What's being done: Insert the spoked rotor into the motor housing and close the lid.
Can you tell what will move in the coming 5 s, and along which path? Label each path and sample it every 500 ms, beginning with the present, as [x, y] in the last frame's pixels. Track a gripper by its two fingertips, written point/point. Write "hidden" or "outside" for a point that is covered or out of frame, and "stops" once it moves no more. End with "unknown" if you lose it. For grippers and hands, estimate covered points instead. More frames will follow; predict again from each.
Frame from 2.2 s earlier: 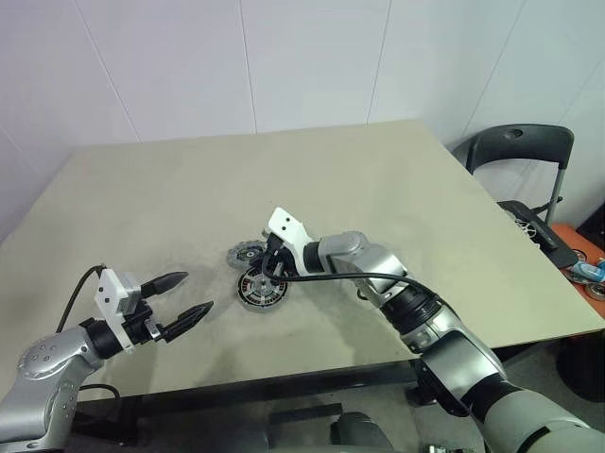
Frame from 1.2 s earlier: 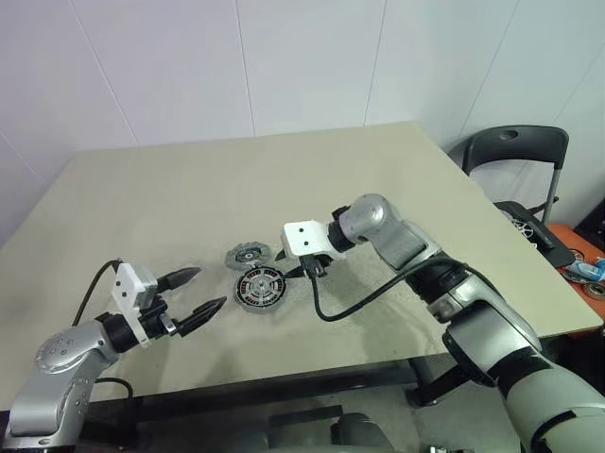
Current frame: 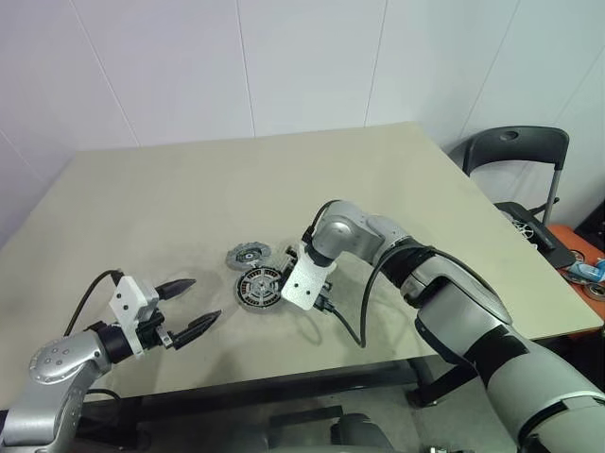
grey motor lid: [248, 256] [262, 251] [280, 252] [297, 263] [304, 270] [304, 270] [302, 269] [299, 269] [298, 268] [294, 262] [278, 259]
round motor housing: [260, 290] [264, 281] [269, 275] [266, 280] [261, 286] [259, 288] [259, 288] stops
left gripper: [197, 280]/[222, 310] [194, 283]/[220, 314] [195, 281]/[219, 312] [196, 280]/[220, 310] [195, 280]/[219, 309] [194, 279]/[219, 307] [196, 277]/[221, 305] [198, 273]/[223, 302] [195, 271]/[220, 300] [182, 273]/[208, 301] [166, 278]/[192, 306]
right gripper: [275, 285]/[294, 298] [280, 278]/[288, 286] [277, 279]/[284, 289] [263, 290]/[268, 299] [245, 284]/[252, 290] [263, 261]/[275, 269] [299, 261]/[316, 273] [305, 272]/[324, 286] [297, 262]/[317, 282] [287, 248]/[309, 270] [264, 257]/[285, 269]

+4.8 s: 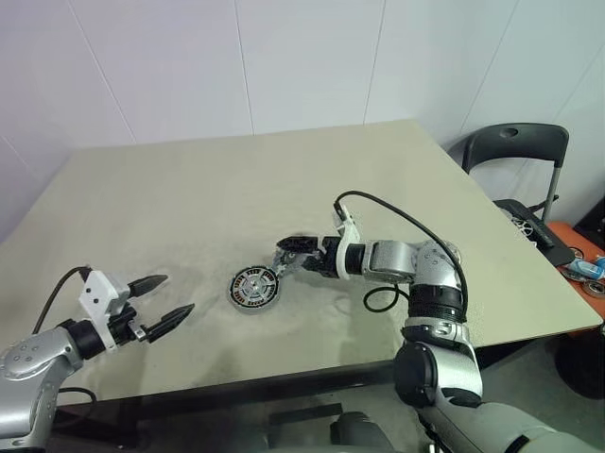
grey motor lid: [290, 257] [260, 263] [258, 262] [258, 263] [258, 264] [253, 265] [251, 269] [255, 283] [260, 294] stops
round motor housing: [253, 289] [255, 290] [253, 290] [254, 290] [254, 290] [252, 291] [252, 291] [256, 295] [260, 299] stops
left gripper: [168, 277]/[195, 304] [162, 280]/[189, 309] [162, 277]/[189, 305] [164, 278]/[191, 306] [164, 277]/[191, 305] [164, 277]/[191, 305] [164, 276]/[192, 303] [166, 274]/[193, 301] [167, 273]/[195, 300] [168, 271]/[197, 298] [178, 269]/[205, 297]
right gripper: [276, 244]/[301, 264] [247, 276]/[263, 277] [261, 256]/[285, 238] [244, 270]/[263, 247] [243, 270]/[257, 248] [243, 269]/[254, 247] [242, 275]/[255, 251] [250, 292]/[255, 264] [255, 304]/[256, 274] stops

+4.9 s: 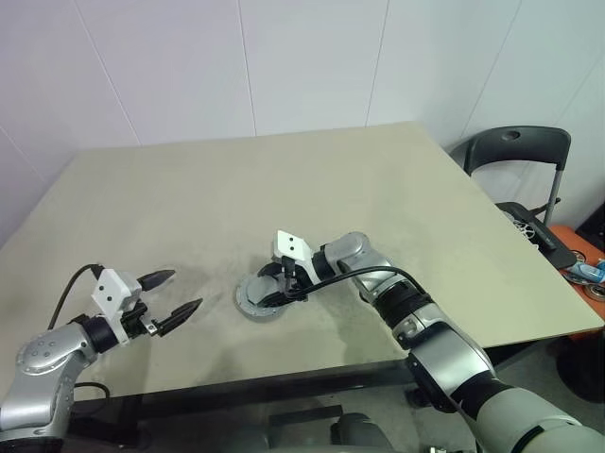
left gripper: [176, 272]/[202, 299] [189, 260]/[216, 289] [189, 260]/[216, 289] [191, 262]/[215, 289] [220, 259]/[227, 267] [248, 271]/[250, 274] [249, 277]/[251, 279] [250, 279]/[251, 282] [251, 280]/[252, 283] [254, 286]/[255, 288] [256, 290]/[257, 293]
right gripper: [256, 304]/[257, 274] [254, 303]/[256, 274] [257, 303]/[258, 274] [257, 303]/[258, 274] [257, 303]/[258, 274] [257, 303]/[258, 274] [257, 303]/[258, 274] [258, 303]/[259, 274] [263, 288]/[268, 256] [277, 286]/[289, 278] [285, 288]/[302, 300]

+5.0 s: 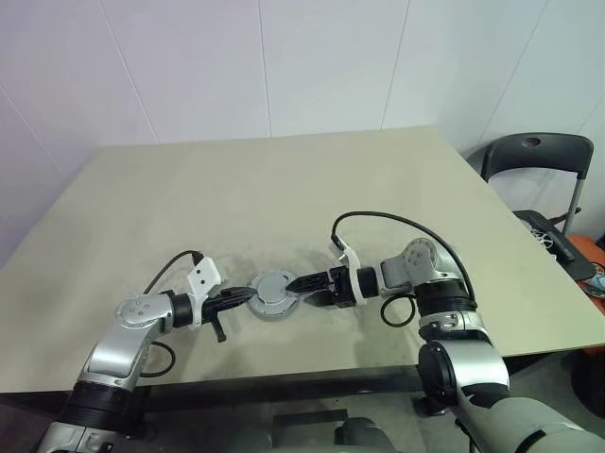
grey motor lid: [273, 292] [270, 293] [263, 289] [255, 284] [254, 260] [257, 258] [253, 258] [247, 259] [241, 260] [238, 259] [230, 257]
round motor housing: [273, 297] [270, 298] [263, 295] [255, 290] [254, 267] [257, 265] [253, 265] [247, 266] [241, 267] [238, 265] [230, 264]
left gripper: [256, 290]/[257, 293] [252, 290]/[253, 293] [244, 284]/[245, 287] [232, 268]/[233, 270] [222, 267]/[223, 271] [218, 252]/[218, 260] [225, 246]/[222, 257] [234, 242]/[230, 257] [243, 238]/[237, 257] [239, 239]/[234, 256] [231, 241]/[226, 255]
right gripper: [285, 288]/[302, 300] [276, 279]/[295, 297] [278, 281]/[287, 291] [272, 276]/[281, 286] [273, 254]/[282, 265] [278, 252]/[286, 264] [274, 252]/[282, 263] [267, 252]/[276, 263] [261, 252]/[270, 263] stops

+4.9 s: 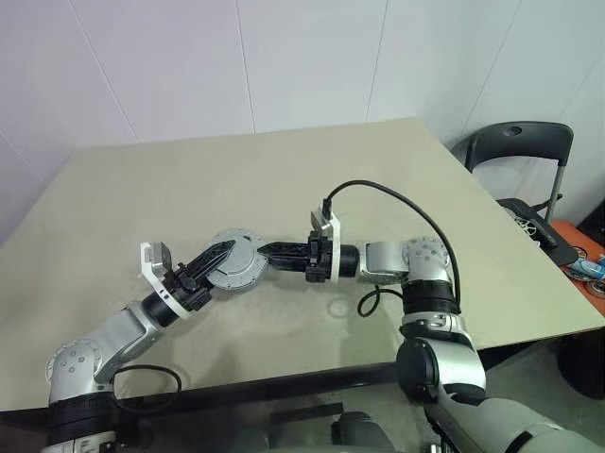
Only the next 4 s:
grey motor lid: [234, 258] [212, 256] [180, 253] [150, 253] [152, 263] [157, 270] [168, 264] [176, 259] [177, 258]
round motor housing: [234, 264] [213, 262] [181, 259] [152, 259] [154, 268] [159, 276] [170, 269] [177, 265] [178, 264]
left gripper: [235, 241]/[231, 255] [212, 240]/[209, 254] [177, 238]/[177, 253] [143, 240]/[147, 256] [143, 243]/[149, 268] [150, 263]/[155, 284] [164, 266]/[186, 274] [183, 264]/[216, 268] [189, 255]/[220, 270]
right gripper: [256, 250]/[266, 261] [270, 260]/[280, 265] [275, 278]/[284, 263] [276, 297]/[282, 258] [276, 296]/[282, 257] [278, 295]/[285, 257] [291, 288]/[299, 252] [306, 280]/[314, 246] [317, 276]/[325, 243]

